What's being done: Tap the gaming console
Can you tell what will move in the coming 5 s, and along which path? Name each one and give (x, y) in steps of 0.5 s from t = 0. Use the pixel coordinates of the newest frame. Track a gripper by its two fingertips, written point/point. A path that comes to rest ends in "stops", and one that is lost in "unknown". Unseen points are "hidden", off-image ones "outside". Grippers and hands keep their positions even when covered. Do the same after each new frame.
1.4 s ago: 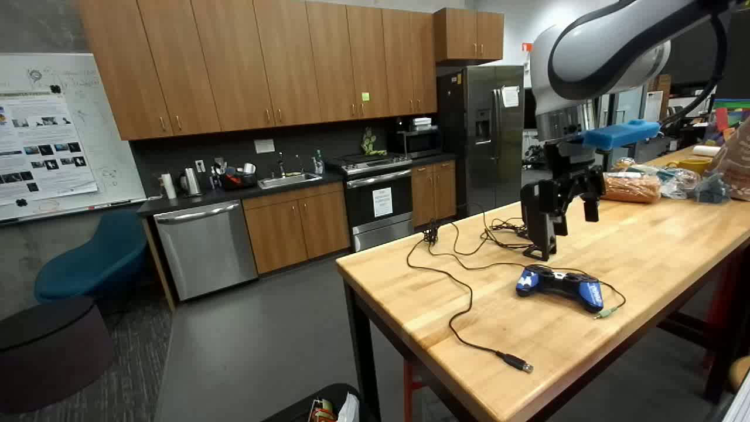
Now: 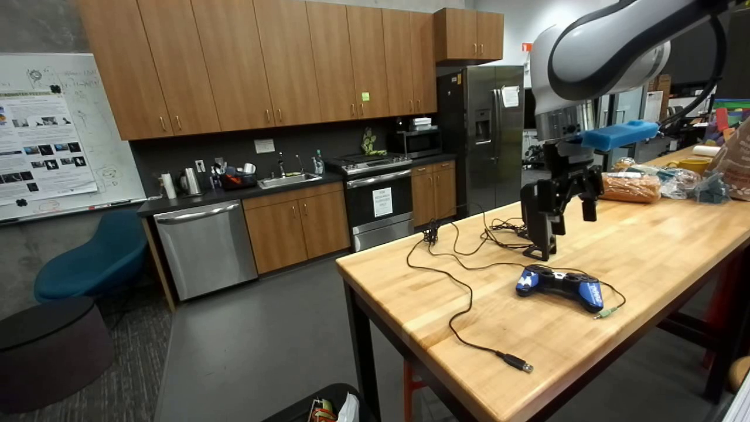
gripper: (589, 223)/(558, 235) (579, 220)/(548, 230) (569, 230)/(550, 236) (557, 239)/(557, 239) (550, 242)/(550, 243) (545, 250)/(545, 250) (538, 251)/(538, 251) (539, 251)/(539, 251) (541, 259)/(541, 259) (543, 265)/(542, 265) (543, 269)/(543, 269)

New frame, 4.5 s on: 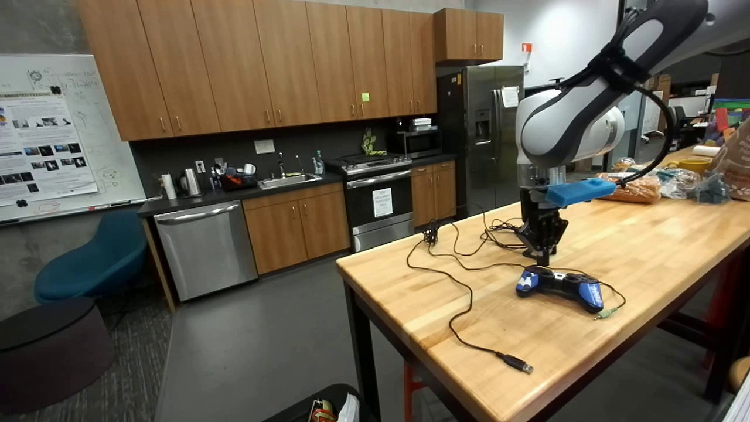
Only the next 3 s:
gripper: (543, 265)/(543, 265) (543, 269)/(543, 269) (541, 264)/(541, 264) (542, 249)/(542, 249) (550, 241)/(541, 244) (574, 238)/(551, 247) (597, 233)/(570, 246)

